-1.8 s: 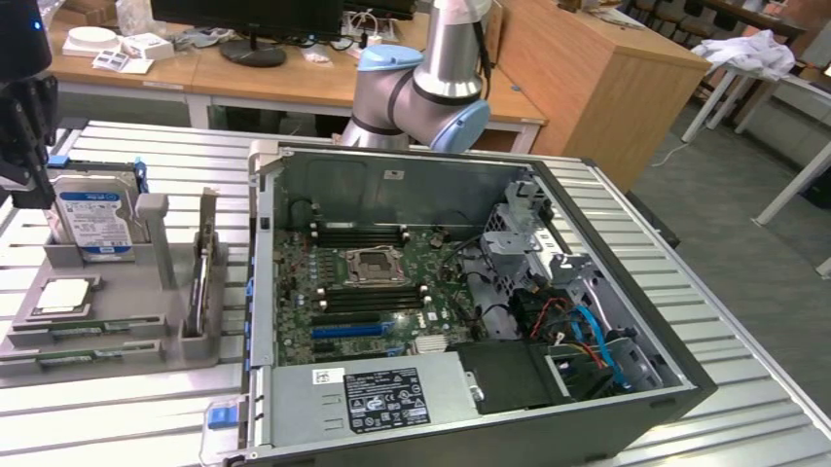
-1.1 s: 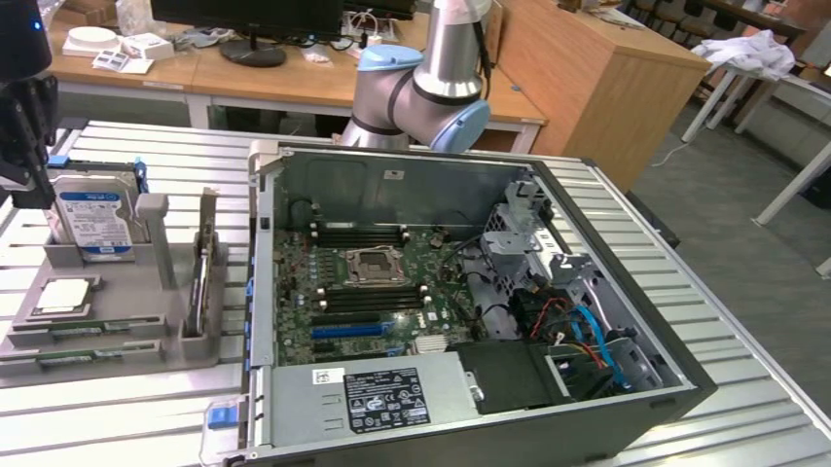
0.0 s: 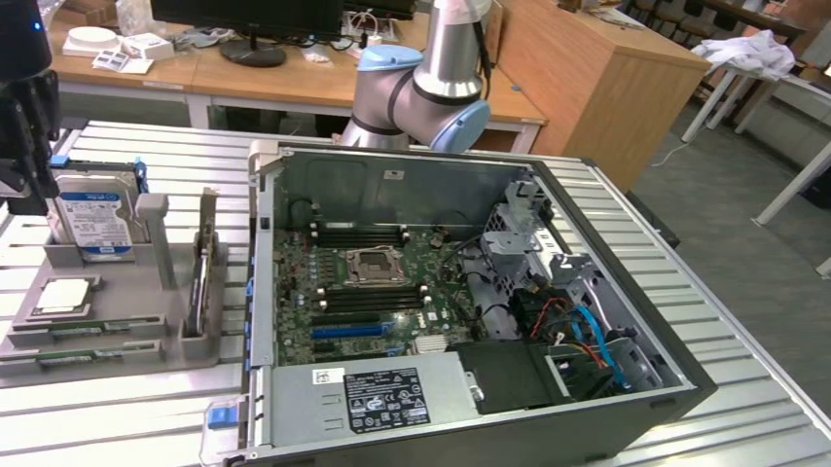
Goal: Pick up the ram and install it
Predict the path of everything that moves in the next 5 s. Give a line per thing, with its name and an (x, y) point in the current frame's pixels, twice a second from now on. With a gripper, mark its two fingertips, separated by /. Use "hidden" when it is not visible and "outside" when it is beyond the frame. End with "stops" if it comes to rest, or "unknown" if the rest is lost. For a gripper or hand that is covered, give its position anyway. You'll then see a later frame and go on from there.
gripper: (44, 196)/(34, 211) (46, 201)/(37, 216) (49, 207)/(39, 222) (51, 213)/(42, 228) (53, 219)/(45, 234) (56, 224)/(47, 240) (57, 229)/(49, 244) (59, 233)/(51, 248) (60, 236)/(52, 252) (62, 240)/(54, 255) (63, 243)/(55, 259)

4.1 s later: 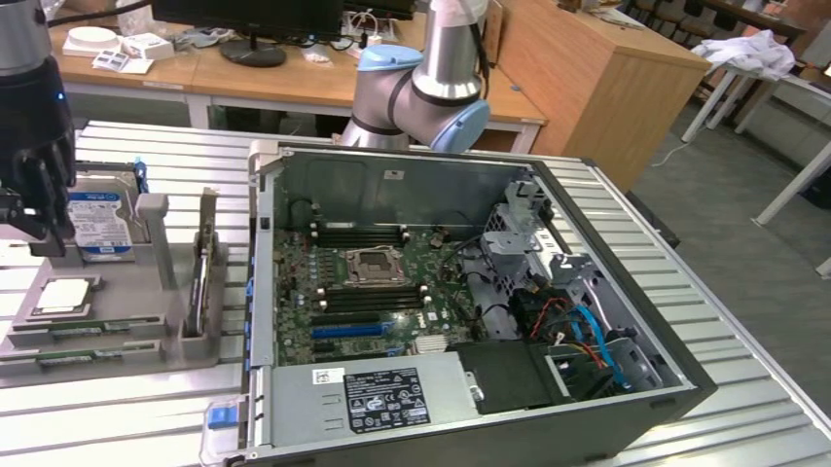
gripper: (61, 237)/(52, 252) (62, 241)/(54, 256) (63, 244)/(55, 259) (65, 247)/(57, 262) (68, 254)/(60, 270) (69, 257)/(61, 272) (70, 259)/(62, 275) (70, 261)/(63, 277) (72, 264)/(64, 280) stops

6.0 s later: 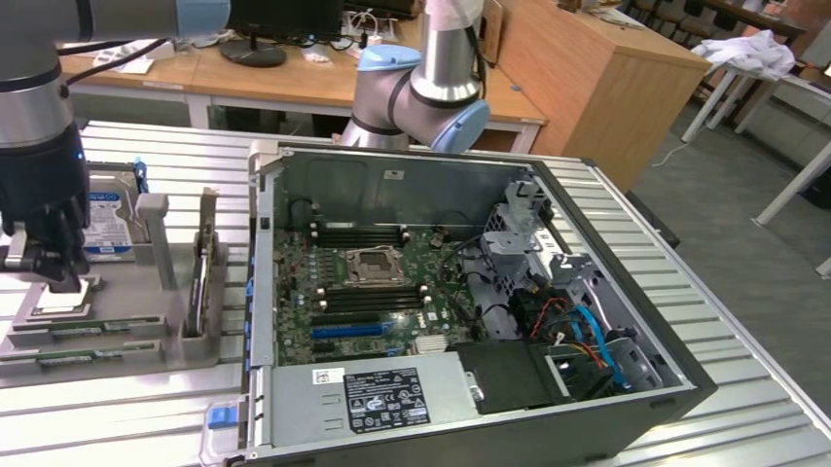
gripper: (75, 274)/(68, 289) (77, 276)/(69, 292) (77, 278)/(70, 294) (78, 280)/(71, 296) (79, 283)/(72, 298) (80, 285)/(73, 301) (81, 288)/(74, 303) (82, 290)/(75, 306) (83, 292)/(77, 308) stops

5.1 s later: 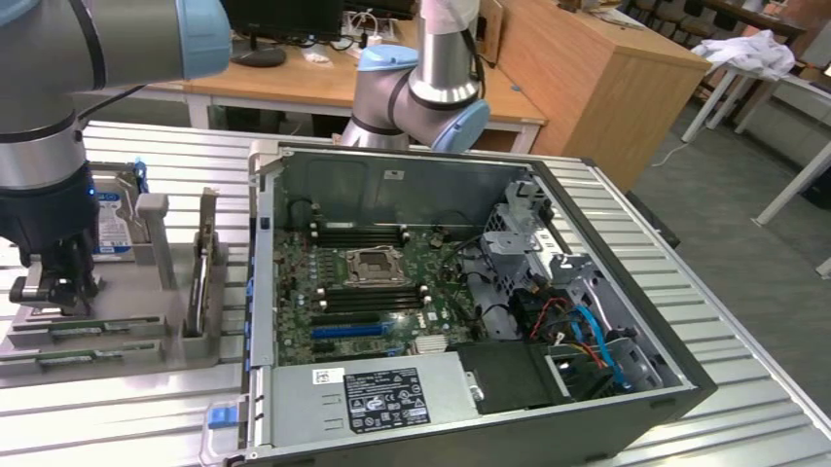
gripper: (85, 297)/(78, 312) (85, 297)/(78, 312) (84, 298)/(78, 313) (82, 301)/(75, 317) (79, 307)/(72, 323) (76, 313)/(69, 329) (74, 318)/(67, 335) (72, 322)/(65, 339) stops

